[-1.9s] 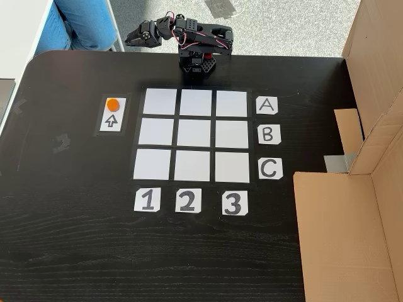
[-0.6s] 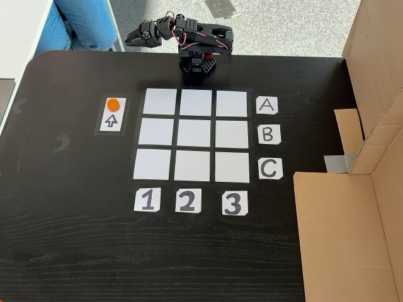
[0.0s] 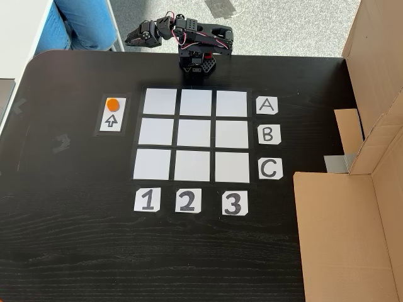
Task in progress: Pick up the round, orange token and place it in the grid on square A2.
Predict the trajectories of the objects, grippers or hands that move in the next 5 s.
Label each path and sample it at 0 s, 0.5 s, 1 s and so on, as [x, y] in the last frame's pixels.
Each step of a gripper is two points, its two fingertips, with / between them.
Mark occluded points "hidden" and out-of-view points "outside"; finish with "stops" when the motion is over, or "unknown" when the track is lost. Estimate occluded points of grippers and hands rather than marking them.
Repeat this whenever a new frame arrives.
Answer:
round orange token: [113, 104] [113, 104] [113, 104] [113, 104] [113, 104] [113, 104] [113, 104] [113, 104] [112, 104] [110, 99] [107, 85]
gripper: [125, 43]/[125, 43] [125, 45]/[122, 42] [122, 44]/[107, 37] [115, 50]/[95, 46] [115, 74]/[95, 77] [121, 92]/[101, 97] [122, 101]/[103, 108] [121, 105]/[101, 109] [123, 107]/[103, 111] [118, 107]/[111, 107] [105, 84]/[97, 84]

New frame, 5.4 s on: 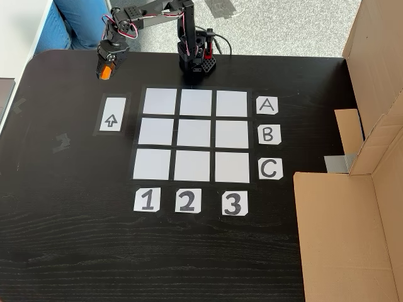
round orange token: [106, 72] [119, 73] [137, 75] [165, 83] [177, 89] [185, 91] [188, 95] [190, 97] stops
gripper: [109, 77]/[103, 78] [122, 74]/[120, 77] [138, 79]/[141, 83] [167, 86]/[172, 90] [177, 90]/[183, 93] [184, 92]/[190, 95] [186, 96]/[192, 99] [189, 98]/[195, 100] [188, 99]/[204, 104] [178, 105]/[194, 113] [148, 101]/[158, 107]

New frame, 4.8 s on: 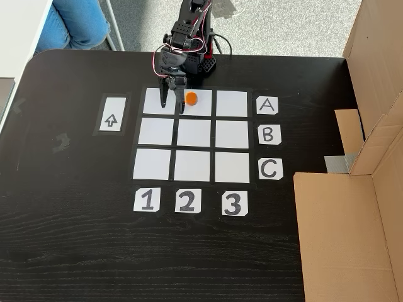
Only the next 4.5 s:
gripper: [164, 109]/[178, 116] [113, 69]/[116, 69] outside [107, 11]/[106, 8] [117, 31]/[117, 31] [123, 40]/[123, 40] [125, 43]/[125, 43] stops

